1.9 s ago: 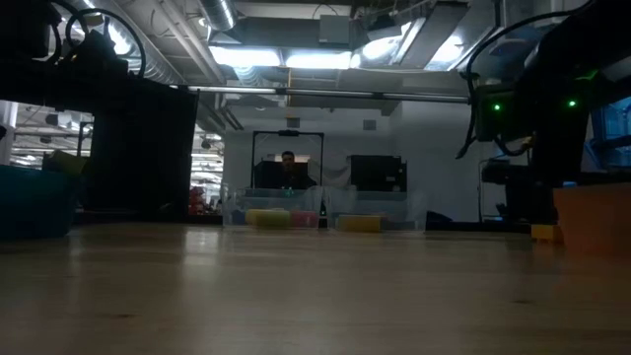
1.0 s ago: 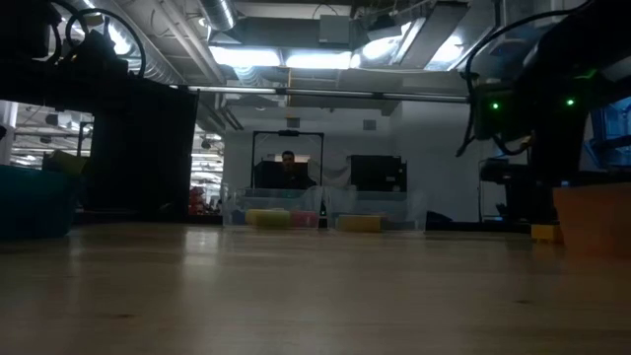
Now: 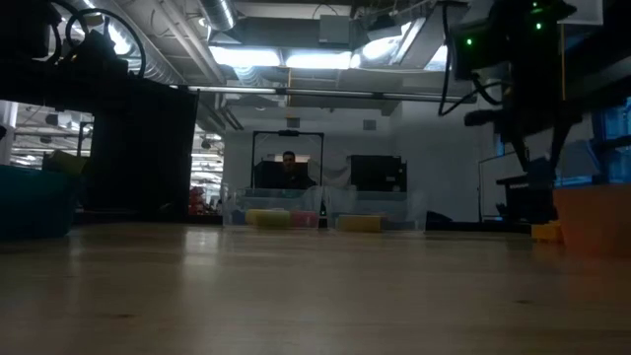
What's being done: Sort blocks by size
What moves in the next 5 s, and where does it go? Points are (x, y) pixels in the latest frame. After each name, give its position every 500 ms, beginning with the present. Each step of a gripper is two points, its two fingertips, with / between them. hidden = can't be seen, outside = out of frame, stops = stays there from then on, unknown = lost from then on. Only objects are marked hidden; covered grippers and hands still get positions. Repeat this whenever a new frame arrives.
dark grey block: (542, 171) (573, 157) (593, 188) (602, 237) stops
robot's right gripper: (530, 170)/(553, 169) (564, 156)/(596, 150) (570, 152)/(601, 146) (558, 153)/(617, 143) (527, 154)/(572, 151) (553, 174)/(598, 180) (551, 196)/(593, 203) (550, 213)/(592, 216) (544, 215)/(583, 219) (552, 233)/(592, 234) (560, 233)/(582, 233)

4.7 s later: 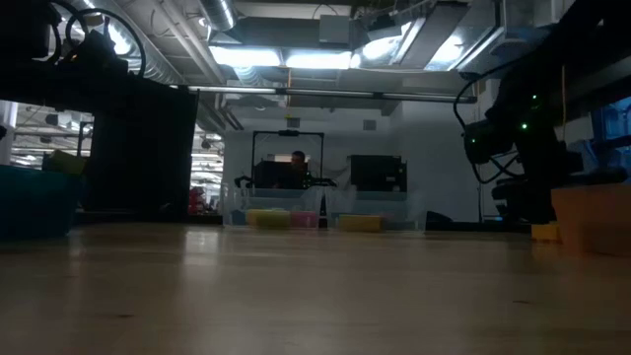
robot's right gripper: (553, 232)/(591, 233) (560, 233)/(580, 234) (558, 223)/(580, 224) (559, 221)/(582, 222) (562, 220)/(578, 221) (555, 221)/(588, 223) (559, 230)/(597, 230) (554, 229)/(591, 230) (561, 230)/(584, 230) (569, 227)/(592, 227) (552, 200)/(575, 202)

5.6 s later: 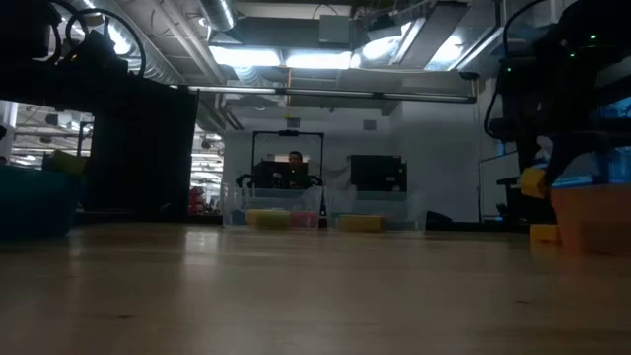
yellow block: (533, 182) (521, 174) (566, 153) (593, 140) hidden hidden hidden hidden hidden hidden hidden
robot's right gripper: (527, 181)/(549, 184) (511, 170)/(535, 176) (530, 151)/(558, 159) (603, 145)/outside (594, 157)/(629, 167) (573, 165)/(616, 175) (536, 162)/(569, 170) (530, 161)/(561, 166) (533, 188)/(563, 188) (531, 220)/(558, 218) (536, 234)/(562, 229)

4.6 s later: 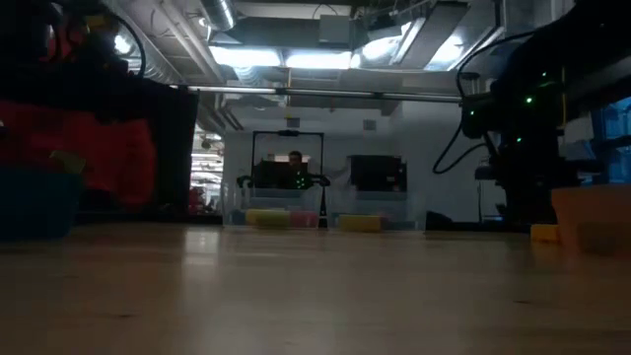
small orange block: hidden (550, 229) (542, 229) (521, 185) (517, 149) hidden hidden hidden hidden hidden hidden
robot's right gripper: (529, 224)/(555, 222) (536, 234)/(562, 229) (526, 233)/(537, 233) (500, 199)/(510, 200) (534, 120)/(546, 122) outside outside outside (564, 74)/(586, 79) (518, 104)/(536, 104) (500, 125)/(526, 125)

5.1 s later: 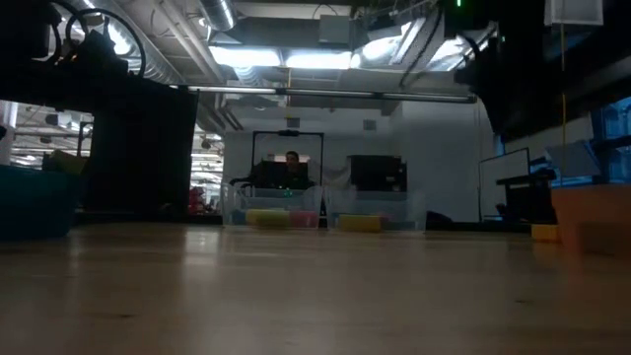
yellow-orange block: (547, 233) (547, 233) (548, 233) (550, 234) (547, 211) (544, 188) (541, 166) (587, 120) hidden hidden hidden
robot's right gripper: (500, 132)/(531, 132) (524, 199)/(562, 198) (535, 225)/(567, 223) (535, 240)/(561, 239) (542, 239)/(559, 242) (518, 220)/(532, 225) (538, 169)/(552, 175) (617, 118)/(629, 125) outside outside (577, 44)/(585, 76)

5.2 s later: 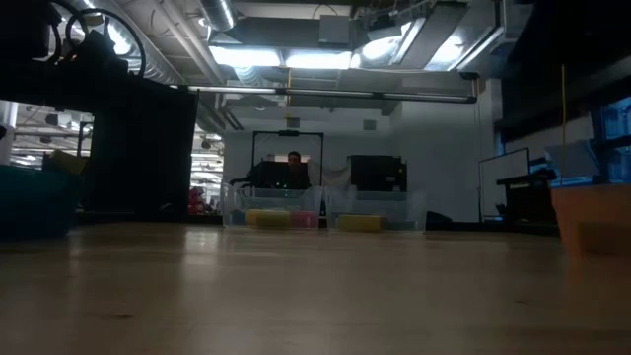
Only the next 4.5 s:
robot's right gripper: (518, 57)/(523, 77) (490, 84)/(492, 86) (436, 98)/(432, 105) (451, 136)/(446, 141) (472, 128)/(466, 135) (485, 114)/(480, 127) (485, 103)/(482, 116) (485, 106)/(482, 119) (485, 107)/(482, 120) (484, 114)/(481, 126)

